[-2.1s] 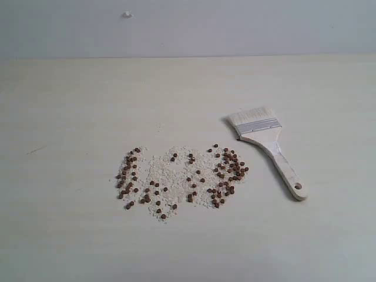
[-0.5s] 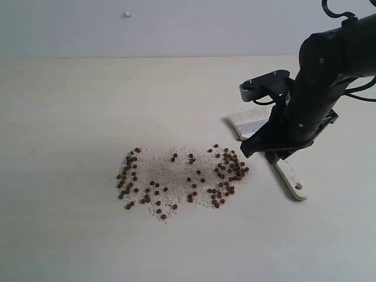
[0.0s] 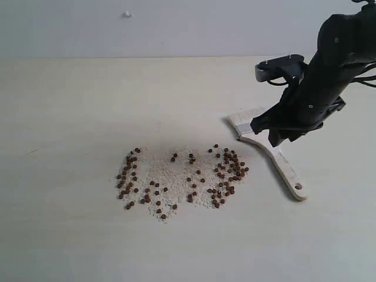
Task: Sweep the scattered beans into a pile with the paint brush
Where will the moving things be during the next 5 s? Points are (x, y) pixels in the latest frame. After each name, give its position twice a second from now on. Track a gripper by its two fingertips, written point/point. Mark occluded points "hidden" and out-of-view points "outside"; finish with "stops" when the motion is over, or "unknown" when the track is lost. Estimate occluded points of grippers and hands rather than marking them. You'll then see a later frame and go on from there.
white wooden paint brush: (268, 145) (267, 145) (267, 143) (267, 143) (267, 143) (267, 143) (267, 143) (273, 127) (282, 106) (278, 105) (253, 125)
robot's right gripper: (270, 142)/(288, 137) (258, 157)/(280, 151) (265, 156)/(287, 149) (262, 146)/(283, 140) (263, 155)/(284, 149) (263, 156)/(283, 150) (266, 155)/(280, 151) (266, 131)/(281, 127) (289, 122)/(306, 117) (282, 117)/(298, 113) (253, 138)/(267, 130)

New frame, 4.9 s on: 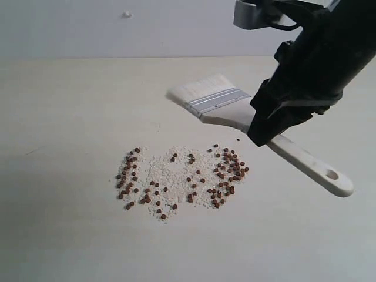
white wooden paint brush: (253, 125) (254, 125) (256, 125) (255, 129) (244, 135) (234, 130) (227, 117) (222, 108) (218, 107) (212, 105) (204, 104)
robot's left gripper: outside outside outside (51, 22)/(65, 80) (161, 96)/(141, 145) (186, 95)/(164, 143) (203, 70)/(179, 120) (182, 54)/(163, 101) (199, 65)/(184, 102) (194, 79)/(187, 95) (192, 81)/(187, 93)
robot's right gripper: (253, 138)/(267, 130) (253, 138)/(268, 130) (256, 139)/(271, 130) (256, 142)/(270, 133) (242, 150)/(256, 141) (237, 146)/(250, 138) (225, 134)/(239, 127) (218, 123)/(232, 117) (209, 119)/(223, 114) (209, 120)/(223, 114) (208, 117)/(222, 112)

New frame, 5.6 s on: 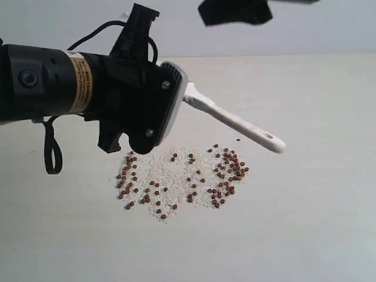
white wooden paint brush: (194, 102) (120, 32) (124, 36) (119, 59) (125, 70) (140, 72) (153, 70) (156, 69) (164, 68) (169, 69) (169, 69)
robot's left gripper: (175, 79)/(172, 91) (112, 20)/(119, 28) (134, 31)/(138, 35) (120, 77)/(122, 81) (122, 79)/(124, 84) (139, 84)/(141, 89) (154, 83)/(156, 89) (159, 81)/(161, 86) (170, 80)/(172, 86) stops
robot's right gripper: (204, 11)/outside outside outside (145, 17)/outside (174, 43)/(190, 23) (171, 47)/(181, 34) (159, 45)/(168, 30) (158, 34)/(168, 22) (152, 34)/(161, 24) (154, 31)/(158, 26) (155, 31)/(158, 26)

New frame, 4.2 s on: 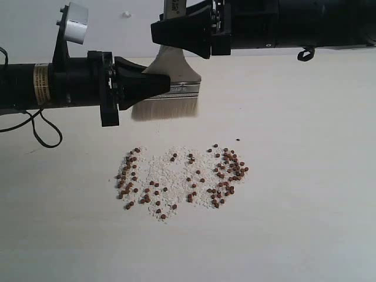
white wooden paint brush: (169, 69) (169, 69) (169, 69) (174, 67) (179, 66) (188, 63) (213, 53) (237, 43) (245, 37) (241, 36) (277, 30)
robot's left gripper: (170, 80)/(172, 85) (170, 80)/(172, 85) (170, 80)/(172, 85) (177, 78)/(179, 83) (183, 76)/(186, 81) (169, 52)/(185, 69) (131, 59)/(131, 59) outside outside outside outside
robot's right gripper: (152, 34)/(161, 24) (155, 31)/(158, 26) (155, 31)/(158, 25) (154, 29)/(157, 23) (154, 26)/(157, 20) (168, 29)/(171, 25) outside outside outside outside outside

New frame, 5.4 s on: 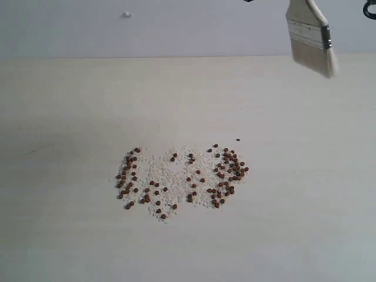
white wooden paint brush: (309, 25) (294, 66) (277, 94) (304, 82) (295, 86) (255, 100) (246, 117) (238, 121) (247, 108) (264, 130) (238, 142)
brown beans and white grains: (180, 180) (180, 180) (180, 180) (180, 180) (180, 180) (180, 180) (180, 180) (178, 181) (175, 181) (173, 182) (172, 182)
robot's right gripper: outside (246, 32)/(255, 27) (234, 34)/(243, 30) (307, 35)/(317, 32) (276, 54)/(284, 51) (237, 76)/(243, 72) (232, 95)/(237, 92) (224, 99)/(229, 99) (214, 86)/(220, 86) (257, 104)/(264, 103) (229, 114)/(235, 114)

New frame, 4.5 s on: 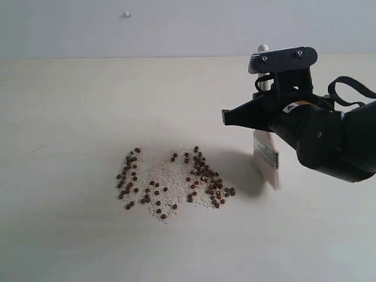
white wooden paint brush: (266, 129) (240, 142) (234, 135) (243, 111) (239, 97) (221, 108) (191, 121) (208, 118) (251, 121) (235, 153) (190, 156)
brown beans and white grains: (173, 182) (172, 182) (170, 182) (169, 182) (169, 182) (169, 182) (168, 182) (167, 183) (167, 183) (165, 183) (162, 183)
robot's right gripper: (256, 101)/(263, 100) (230, 114)/(237, 114) (219, 108)/(226, 109) (245, 78)/(252, 77) (222, 62)/(229, 59) (207, 82)/(212, 79) (173, 97)/(178, 95) (173, 65)/(179, 62) (241, 97)/(248, 95) (256, 137)/(264, 136) (182, 120)/(190, 120)

